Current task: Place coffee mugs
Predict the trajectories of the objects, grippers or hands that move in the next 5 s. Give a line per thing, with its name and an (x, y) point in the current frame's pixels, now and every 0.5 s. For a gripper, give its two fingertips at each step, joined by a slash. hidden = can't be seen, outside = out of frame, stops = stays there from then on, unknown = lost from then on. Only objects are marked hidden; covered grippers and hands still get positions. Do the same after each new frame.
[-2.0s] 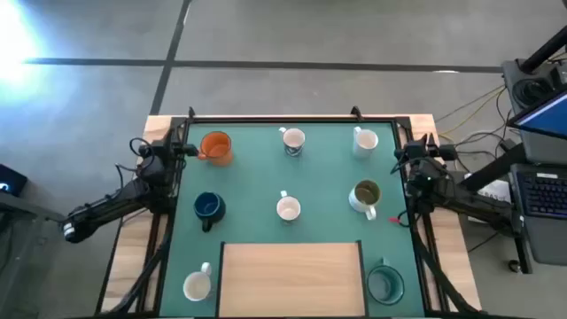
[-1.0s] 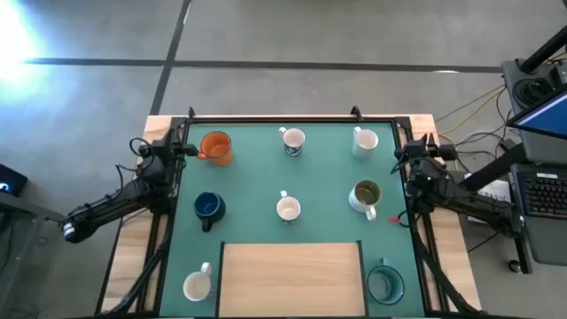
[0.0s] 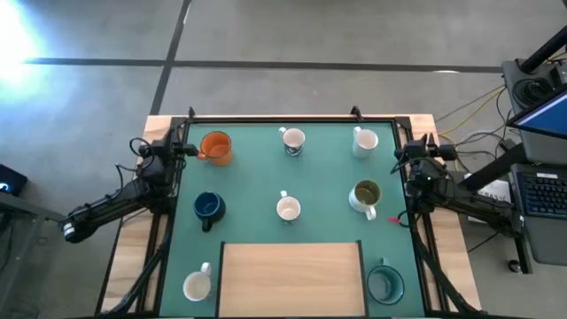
robot's left gripper: (170, 129)/(175, 129) (170, 129)/(175, 129) (170, 129)/(175, 129) (170, 129)/(175, 129) (170, 129)/(175, 129) (170, 129)/(175, 129) (188, 127)/(192, 128) (196, 135)/(200, 136) (209, 147)/(212, 149) (212, 155)/(219, 159) (215, 153)/(220, 159)

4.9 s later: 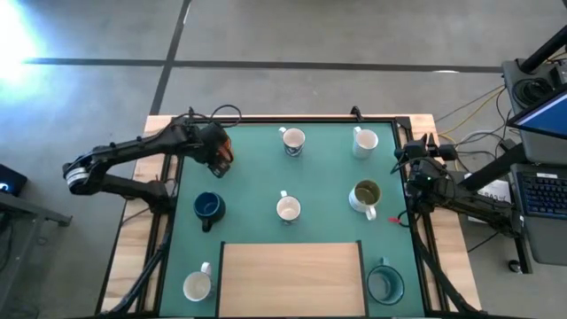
orange mug: (215, 149) (215, 149) (222, 152) (236, 144) (244, 165) (249, 195) (251, 221) (251, 240) (245, 245) (236, 248) (233, 250)
robot's left gripper: (214, 153)/(220, 159) (218, 156)/(221, 161) (226, 154)/(226, 154) (236, 141)/(236, 141) (242, 163)/(242, 164) (240, 207)/(240, 207) (243, 235)/(243, 235) (243, 262)/(243, 262) (238, 259)/(238, 260) (219, 257)/(218, 257) (221, 263)/(220, 263)

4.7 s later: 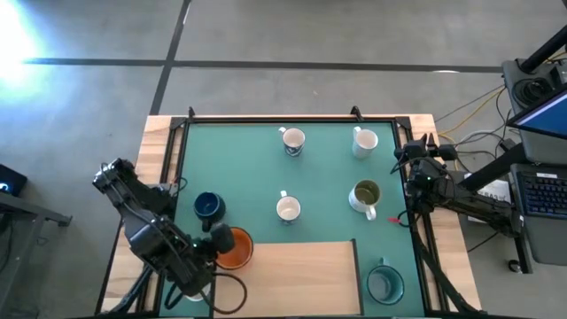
white mug with red pattern: (198, 284) (198, 284) (198, 284) (198, 284) (198, 284) (198, 284) (198, 284) (198, 284) (197, 278) (194, 261) (197, 235)
robot's left gripper: (219, 257)/(218, 258) (221, 262)/(220, 263) (223, 263)/(220, 265) (210, 246)/(205, 252) (195, 246)/(193, 253) (194, 270)/(194, 278) (196, 274)/(197, 281) (197, 272)/(199, 278) (198, 276)/(198, 276) (190, 254)/(190, 255) (192, 227)/(192, 227)

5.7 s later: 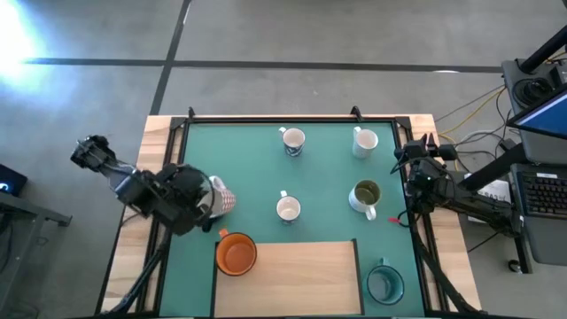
white mug with red pattern: (215, 197) (237, 211) (259, 225) (267, 235) (267, 244) (267, 252) (267, 256) stops
robot's left gripper: (209, 189)/(209, 189) (235, 186)/(235, 187) (261, 209)/(262, 209) (264, 238)/(264, 238) (265, 244)/(266, 244) (265, 245)/(265, 245) (266, 243)/(266, 244) (267, 246)/(267, 248) (268, 243)/(270, 248) (271, 227)/(272, 231) (278, 209)/(280, 213)

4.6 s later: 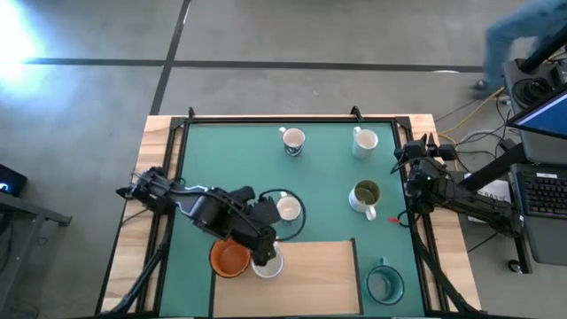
dark blue mug: hidden (209, 209) (209, 209) (209, 209) (209, 209) (209, 209) (209, 209) (211, 210) (215, 208) (220, 196) (221, 192)
robot's left gripper: (271, 222)/(273, 226) (277, 208)/(279, 212) (269, 196)/(270, 201) (226, 174)/(228, 178) (195, 186)/(199, 189) (197, 199)/(201, 200) (195, 204)/(199, 204) (195, 206)/(199, 206) (209, 196)/(209, 197) (223, 181)/(223, 182) (232, 179)/(231, 180)

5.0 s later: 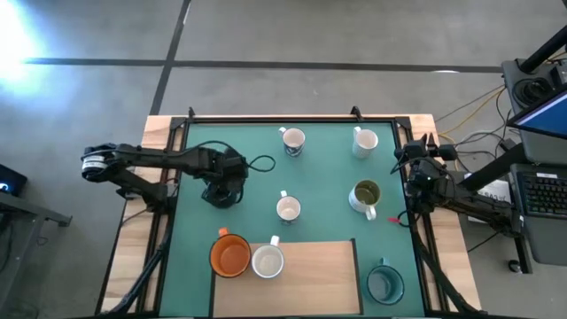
dark blue mug: (221, 192) (226, 192) (230, 191) (232, 189) (232, 189) (236, 192) (241, 184) (248, 167) (272, 178) (288, 198) (291, 224)
robot's left gripper: (232, 179)/(231, 180) (235, 178)/(235, 180) (235, 174)/(235, 181) (229, 165)/(235, 173) (222, 175)/(230, 181) (228, 181)/(230, 183) (237, 176)/(237, 176) (244, 153)/(245, 153) (268, 147)/(268, 147) (287, 180)/(287, 180) (290, 205)/(290, 206)

